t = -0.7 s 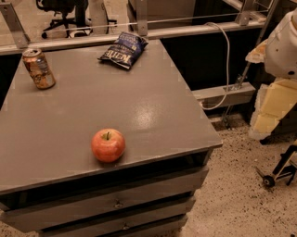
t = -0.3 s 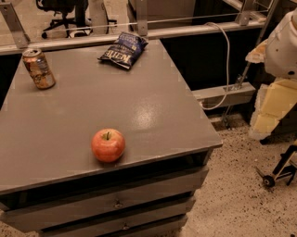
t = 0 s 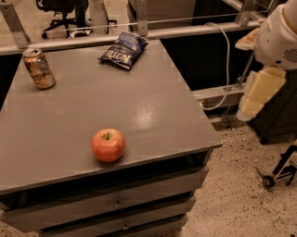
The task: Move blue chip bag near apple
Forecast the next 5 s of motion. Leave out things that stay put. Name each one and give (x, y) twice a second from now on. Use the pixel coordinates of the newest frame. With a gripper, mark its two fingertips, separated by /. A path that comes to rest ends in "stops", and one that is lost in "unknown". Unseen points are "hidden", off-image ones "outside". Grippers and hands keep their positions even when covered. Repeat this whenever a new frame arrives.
robot gripper: (241, 118)/(237, 45) (208, 86)/(209, 23) (187, 72)/(191, 16) (172, 67)/(178, 15) (152, 61)/(168, 15) (133, 56)/(155, 23) (120, 57)/(145, 28) (115, 60)/(137, 33) (117, 62)/(133, 37) (123, 53)/(127, 47) (125, 51)/(128, 46)

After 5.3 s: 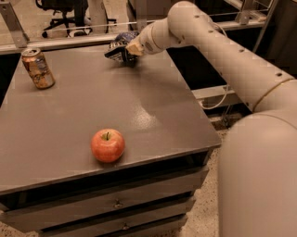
blue chip bag: (124, 47) (126, 51) (131, 65) (134, 79) (136, 90) (137, 99) (135, 106) (132, 113) (128, 114) stops
robot gripper: (127, 49)/(129, 45) (131, 53)/(133, 49) (137, 67)/(139, 61) (144, 80)/(146, 74) (150, 91)/(152, 83) (154, 100)/(156, 92) (154, 107)/(155, 99) (154, 114)/(154, 105) (151, 114)/(151, 106) (157, 122)/(145, 95) (174, 129)/(147, 73)

